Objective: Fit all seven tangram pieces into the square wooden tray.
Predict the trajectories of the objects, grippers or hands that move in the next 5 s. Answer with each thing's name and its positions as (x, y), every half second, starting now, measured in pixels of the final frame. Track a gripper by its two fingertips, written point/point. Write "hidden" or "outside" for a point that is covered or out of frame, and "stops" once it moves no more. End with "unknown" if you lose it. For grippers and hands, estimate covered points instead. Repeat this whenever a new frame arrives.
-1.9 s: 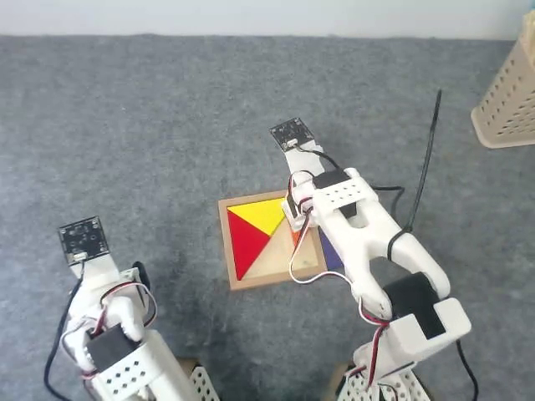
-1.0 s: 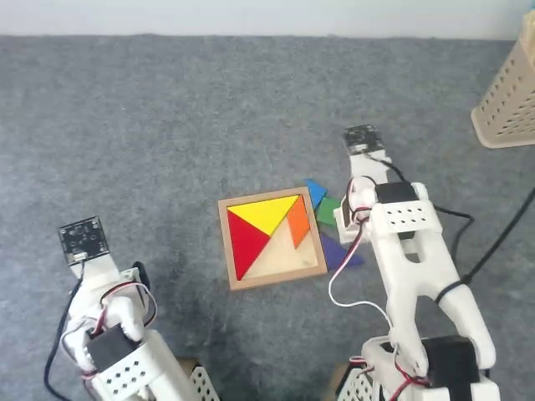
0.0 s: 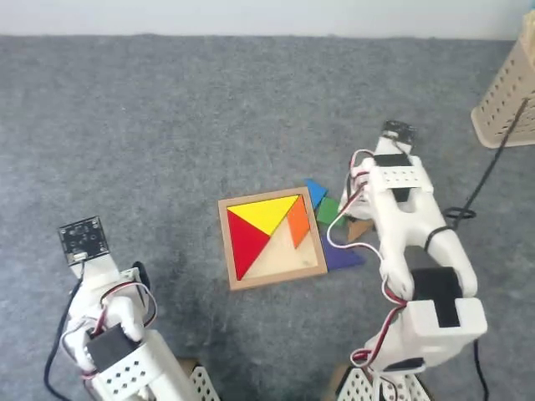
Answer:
brown small triangle: (358, 229) (357, 228) (361, 231) (364, 234) (359, 222) (342, 218) (320, 225) (298, 232) (305, 231) stops
right gripper: (349, 217)/(373, 223) (345, 220)/(370, 224) (348, 223)/(371, 229) (356, 225)/(373, 228) (353, 213)/(368, 214) (336, 209)/(350, 208) (314, 219)/(328, 216) (292, 228)/(305, 223) (297, 224)/(310, 220) (300, 218)/(314, 213) (306, 224)/(320, 220)

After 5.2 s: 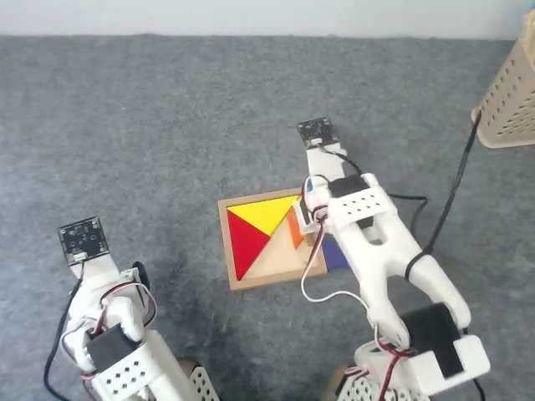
brown small triangle: (310, 232) (283, 241) hidden hidden hidden hidden (283, 231) stops
right gripper: (309, 231)/(323, 227) (291, 238)/(303, 233) (278, 255)/(290, 248) (285, 246)/(297, 241) (291, 242)/(302, 236) (296, 237)/(308, 232) (302, 232)/(313, 228) (332, 215)/(349, 213) (325, 217)/(347, 215) (323, 214)/(346, 213) (327, 209)/(351, 209)

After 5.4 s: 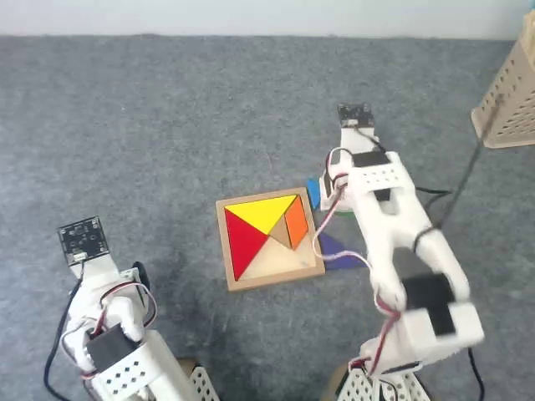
green square: (342, 204) hidden hidden hidden (269, 257) (269, 257) (268, 255) (268, 253) (270, 253) stops
right gripper: (331, 206)/(354, 206) (282, 256)/(299, 242) (265, 274)/(280, 255) (266, 269)/(282, 251) (267, 263)/(284, 246) (271, 262)/(286, 247) (272, 258)/(286, 244) (272, 253)/(286, 241) (285, 251)/(299, 240) (302, 250)/(314, 240) (319, 248)/(330, 240)

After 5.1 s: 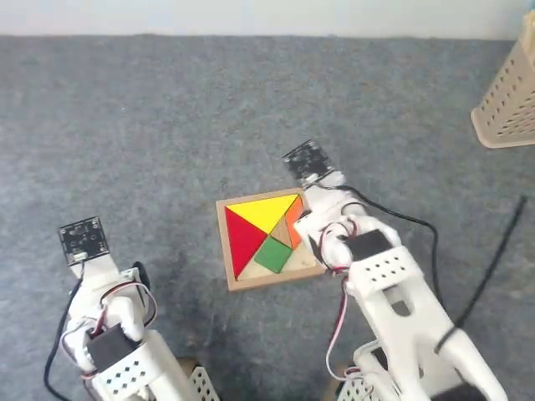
purple triangle: hidden hidden (338, 255) (338, 255) (338, 255) (338, 255) (338, 255) (351, 246) (361, 239) (362, 239) (365, 247)
right gripper: (322, 248)/(334, 240) (346, 236)/(359, 232) (371, 225)/(385, 224) (378, 222)/(391, 223) (380, 220)/(393, 221) (370, 229)/(383, 228) (347, 251)/(359, 246) (355, 250)/(367, 245) (368, 235)/(380, 232) (342, 220)/(357, 219) (345, 226)/(363, 226)

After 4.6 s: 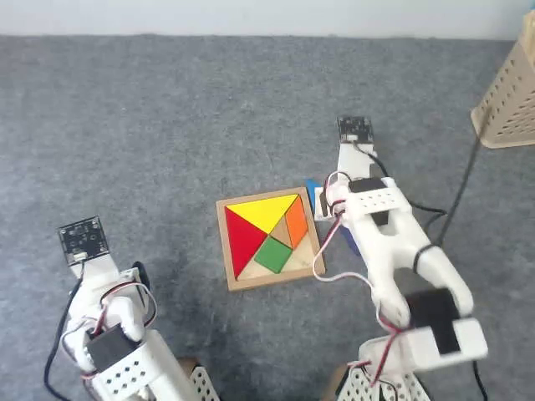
purple triangle: (362, 239) (366, 249) (369, 258) (370, 259) (369, 254) (366, 246) (366, 246) (368, 246) (367, 239) stops
right gripper: (335, 217)/(351, 217) (348, 228)/(366, 228) (360, 240)/(380, 239) (355, 262)/(384, 266) (352, 255)/(381, 260) (351, 235)/(380, 243) (350, 242)/(378, 250) (359, 236)/(384, 241) (361, 217)/(385, 218) (354, 231)/(379, 229) (354, 236)/(379, 234)

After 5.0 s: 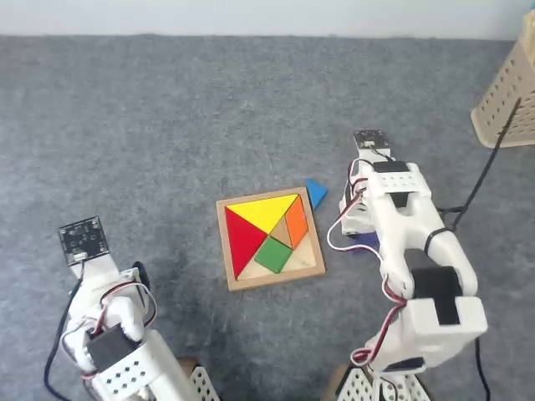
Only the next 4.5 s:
purple triangle: (366, 241) (363, 248) (361, 253) (359, 251) (356, 253) (358, 253) (345, 241) hidden (293, 251) (293, 251)
right gripper: (354, 236)/(379, 234) (352, 239)/(377, 238) (354, 247)/(376, 246) (349, 252)/(369, 250) (345, 252)/(364, 250) (349, 251)/(364, 250) (339, 237)/(353, 236) (300, 249)/(313, 246) (284, 249)/(298, 247) (285, 244)/(299, 245)

